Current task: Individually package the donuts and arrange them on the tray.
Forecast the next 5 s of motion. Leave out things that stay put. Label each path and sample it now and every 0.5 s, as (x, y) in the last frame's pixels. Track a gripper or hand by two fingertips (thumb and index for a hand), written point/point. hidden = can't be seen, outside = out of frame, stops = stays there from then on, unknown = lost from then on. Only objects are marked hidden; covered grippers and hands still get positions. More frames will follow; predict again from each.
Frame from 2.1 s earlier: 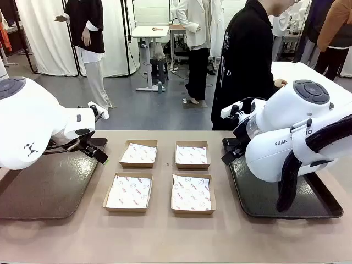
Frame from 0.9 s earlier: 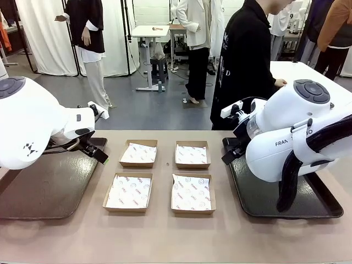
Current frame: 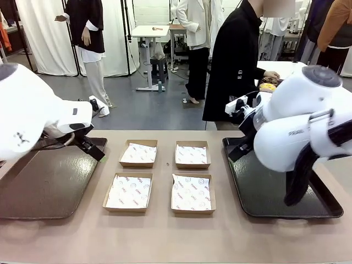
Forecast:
yellow sprinkled donut: (267, 87) (254, 87) (215, 87) (183, 87) (166, 86) (161, 93) (151, 97) (144, 101) (148, 102) (156, 100) (163, 98)
chocolate donut: (268, 81) (265, 83) (233, 86) (204, 88) (188, 90) (187, 96) (178, 99) (173, 102) (176, 102) (183, 100) (190, 98)
red glazed donut: hidden (284, 89) (247, 94) (211, 97) (185, 98) (183, 106) (177, 112) (173, 116) (178, 117) (185, 114) (192, 111)
purple donut with white drizzle: hidden (271, 92) (228, 95) (188, 95) (160, 95) (155, 102) (146, 109) (142, 115) (146, 115) (155, 113) (163, 110)
small black serving tray: (276, 90) (268, 91) (230, 94) (197, 96) (174, 97) (170, 104) (163, 110) (158, 113) (162, 113) (170, 111) (178, 108)
hand on the left: outside (251, 91)/(249, 96) (205, 90)/(201, 95) (167, 88)/(164, 93) (146, 86)/(141, 90) (138, 93)/(134, 97) (125, 99)/(121, 103) (118, 104)/(114, 109) (122, 105)/(119, 110) (131, 103)/(127, 108) (140, 101)/(136, 106)
hand on the right: (273, 78)/(279, 78) (278, 82)/(284, 82) (250, 87)/(256, 90) (223, 93)/(231, 96) (206, 96)/(212, 101) (207, 103)/(214, 107) (203, 107)/(209, 111) (199, 110)/(204, 113) (203, 109)/(208, 113) (208, 108)/(214, 111) (214, 106)/(220, 109)
robot's left gripper: (104, 159)/(87, 146) (71, 165)/(58, 149) (55, 161)/(41, 145) (58, 158)/(44, 148) (26, 126)/(19, 141) outside outside stops
robot's right gripper: (249, 147)/(230, 160) (282, 148)/(265, 164) (294, 148)/(278, 166) (291, 152)/(273, 161) (303, 153)/(292, 140) (334, 161)/(330, 146) outside outside stops

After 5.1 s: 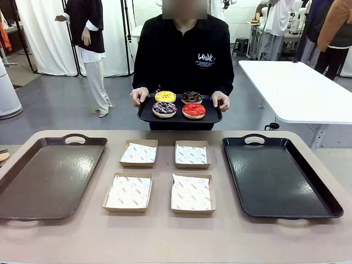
red glazed donut: (194, 111) (190, 107) (189, 107) (190, 107) (191, 106) (191, 105) stops
purple donut with white drizzle: (164, 109) (161, 107) (161, 106) (162, 105) (162, 104) stops
small black serving tray: (179, 108) (176, 106) (175, 105) (176, 105) (177, 104) stops
hand on the right: (215, 106)/(222, 108) (212, 103)/(218, 106) stops
robot's left gripper: outside (3, 124)/outside (84, 118)/(60, 126) (101, 134)/(75, 134) (112, 152)/(88, 149) (124, 154)/(102, 150) (127, 154)/(104, 150) (126, 154)/(104, 150) (127, 152)/(105, 149) (130, 149)/(109, 147) (127, 151)/(122, 151)

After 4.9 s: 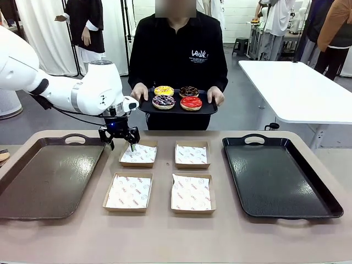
paper-lined cardboard box: (139, 153) (138, 153) (140, 151) (143, 146) (141, 122) (141, 120) (141, 120) (141, 120) (142, 121) (142, 122) (135, 121)
yellow sprinkled donut: (164, 91) (164, 91) (165, 92) (165, 92) (164, 92) (164, 94) (158, 74) (152, 105) (149, 116) (146, 122) (140, 122)
chocolate donut: (189, 92) (189, 92) (189, 92) (190, 93) (189, 94) (189, 95) (189, 96) (189, 97) (187, 97) (184, 96) (179, 96)
red glazed donut: (191, 103) (191, 103) (191, 103) (191, 104) (190, 105) (190, 107) (190, 108) (189, 109) (187, 109) (185, 108) (180, 106)
purple donut with white drizzle: (163, 102) (163, 102) (164, 102) (164, 103) (163, 103) (162, 105) (162, 106) (161, 108) (160, 108) (158, 107) (153, 106)
small black serving tray: (178, 101) (178, 101) (178, 101) (178, 102) (177, 103) (177, 104) (177, 105) (176, 107) (174, 107) (172, 106) (167, 105)
hand on the left: (146, 100)/(139, 102) (146, 99)/(139, 102) (147, 99)/(139, 102) (147, 99)/(139, 102) (170, 83)/(166, 89) (168, 91)/(174, 95) (163, 71)/(169, 71) (166, 104)/(156, 106) (152, 103)/(143, 107) (135, 95)/(131, 99) (131, 97)/(126, 102)
hand on the right: (210, 102)/(217, 103) (210, 102)/(217, 103) (212, 102)/(218, 103) (213, 102)/(218, 104) (212, 103)/(218, 104) (212, 104)/(217, 106) (212, 106)/(218, 107) (212, 107)/(217, 108) (210, 106)/(215, 107) (207, 106)/(213, 107) (202, 105)/(207, 106)
robot's left gripper: (127, 151)/(120, 151) (125, 151)/(124, 151) (125, 152)/(125, 152) (128, 143)/(128, 143) (126, 120)/(125, 120) (125, 116)/(125, 116) stops

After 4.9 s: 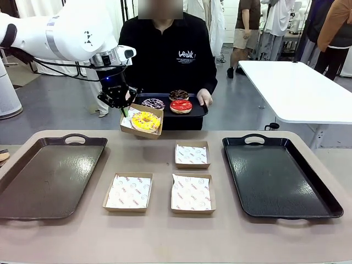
paper-lined cardboard box: (142, 122) (110, 121) (80, 129) (62, 136) (62, 135) (61, 136) (54, 139) (49, 142) (50, 144) stops
yellow sprinkled donut: (146, 122) (115, 122) (86, 130) (68, 137) (68, 137) (67, 138) (60, 141) (54, 145) (56, 146) stops
chocolate donut: (179, 96) (178, 97) (183, 96) (191, 96) (191, 94) (191, 93) (189, 92) (188, 91) stops
red glazed donut: (180, 106) (180, 107) (185, 106) (193, 106) (193, 104) (193, 103) (191, 102) (189, 102) stops
purple donut with white drizzle: (153, 106) (152, 106) (156, 105) (164, 105) (164, 103) (164, 102) (163, 101) (162, 100) stops
small black serving tray: (167, 104) (166, 105) (171, 104) (179, 104) (179, 102) (179, 102) (178, 101) (176, 100) stops
hand on the left: (130, 96)/(127, 101) (132, 101)/(125, 104) (137, 102)/(130, 105) (146, 101)/(138, 104) (145, 99)/(138, 102) (145, 98)/(138, 101) (144, 98)/(137, 101) (142, 97)/(136, 100) stops
hand on the right: (202, 104)/(207, 106) (201, 105)/(206, 106) (206, 104)/(212, 105) (215, 104)/(221, 105) (214, 103)/(220, 104) (213, 102)/(219, 103) outside outside outside outside outside
robot's left gripper: (126, 115)/(125, 115) (99, 112)/(98, 112) (60, 124)/(60, 124) (45, 130)/(44, 130) (45, 130)/(45, 130) (45, 130)/(45, 130) (34, 130)/(34, 130) (33, 137)/(33, 137) (34, 139)/(34, 139) (34, 139)/(34, 139) (37, 142)/(37, 142)
robot's right gripper: outside (305, 122)/(296, 102) (259, 131)/(240, 121) (247, 140)/(226, 133) (247, 141)/(226, 134) (247, 141)/(226, 134) (233, 136)/(210, 133) (220, 144)/(197, 141) stops

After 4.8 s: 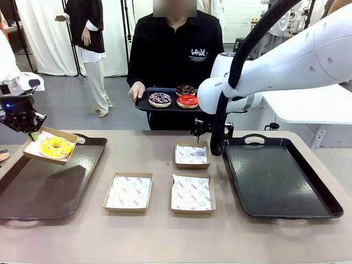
paper-lined cardboard box: (51, 146) (53, 147) (54, 149) (55, 151) (56, 151) stops
paper-lined cardboard box: (193, 155) (193, 155) (193, 155) (193, 155) (193, 155) (193, 155) (193, 155) (193, 155) (192, 154) (188, 136) (183, 118)
yellow sprinkled donut: (56, 148) (58, 149) (59, 151) (60, 152) stops
hand on the left: (140, 97)/(134, 100) (140, 97)/(134, 99) (140, 96)/(134, 99) (140, 97)/(134, 99) (141, 97)/(134, 100) (141, 97)/(134, 100) (142, 97)/(134, 100) (142, 98)/(135, 100) (140, 97)/(135, 101) (160, 86)/(158, 92) (187, 86)/(192, 86)
robot's left gripper: (35, 140)/(34, 140) (40, 142)/(39, 142) (40, 143)/(40, 143) (40, 145)/(40, 145) (43, 148)/(42, 148) (46, 145)/(42, 145) (50, 144)/(39, 145) (53, 142)/(34, 143) (53, 139)/(29, 140) (39, 124)/(16, 135) outside
robot's right gripper: (219, 146)/(197, 143) (219, 147)/(197, 144) (219, 149)/(197, 146) (219, 150)/(197, 147) (219, 152)/(197, 149) (216, 153)/(200, 152) (209, 155)/(206, 154) (208, 155)/(207, 155) (207, 153)/(207, 153) (204, 133)/(204, 133) (201, 114)/(201, 114)

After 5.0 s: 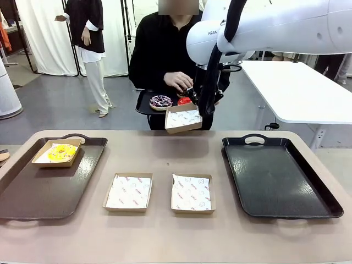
paper-lined cardboard box: (183, 118) (182, 119) (181, 121) (181, 122) (182, 122) (182, 122) (182, 121) (213, 119) (252, 124) (265, 137) (263, 139)
chocolate donut: (186, 92) (184, 86) (175, 93) (175, 112) (179, 121) (180, 121) (180, 121) (210, 119) (247, 125) (260, 138) (258, 140)
red glazed donut: (188, 104) (187, 104) (188, 102) (190, 102) (188, 102) (183, 103) (178, 104) (175, 104) (176, 104) (184, 104) (188, 104)
purple donut with white drizzle: (161, 102) (160, 103) (161, 102) (163, 101) (160, 102) (155, 103) (150, 104) (147, 104) (148, 104) (156, 103) (159, 103)
small black serving tray: (175, 102) (174, 102) (175, 101) (177, 100) (175, 101) (170, 102) (164, 103) (161, 104) (163, 103) (171, 103) (174, 103)
hand on the left: (187, 86)/(192, 86) (187, 85)/(192, 85) (182, 92)/(181, 94) (187, 107)/(184, 115) (181, 112)/(178, 120) (160, 107)/(155, 114) (140, 103)/(131, 108) (131, 100)/(121, 104) (132, 100)/(122, 104) (140, 99)/(130, 103) (144, 98)/(133, 103)
hand on the right: (210, 102)/(216, 104) (210, 102)/(216, 104) (212, 100)/(217, 102) (214, 98)/(219, 100) outside outside outside outside (200, 101)/(205, 104) (208, 101)/(213, 103) (211, 101)/(216, 104)
robot's left gripper: outside outside outside outside outside outside outside outside (24, 112)/(5, 130) (72, 141)/(45, 149) (91, 159)/(64, 162)
robot's right gripper: (201, 114)/(201, 114) (200, 116)/(199, 116) (199, 118)/(199, 118) (199, 118)/(199, 118) (199, 118)/(199, 118) (199, 118)/(199, 118) (199, 118)/(199, 118) (222, 108)/(221, 108) (277, 122)/(277, 122) (281, 134)/(281, 134) (277, 140)/(277, 140)

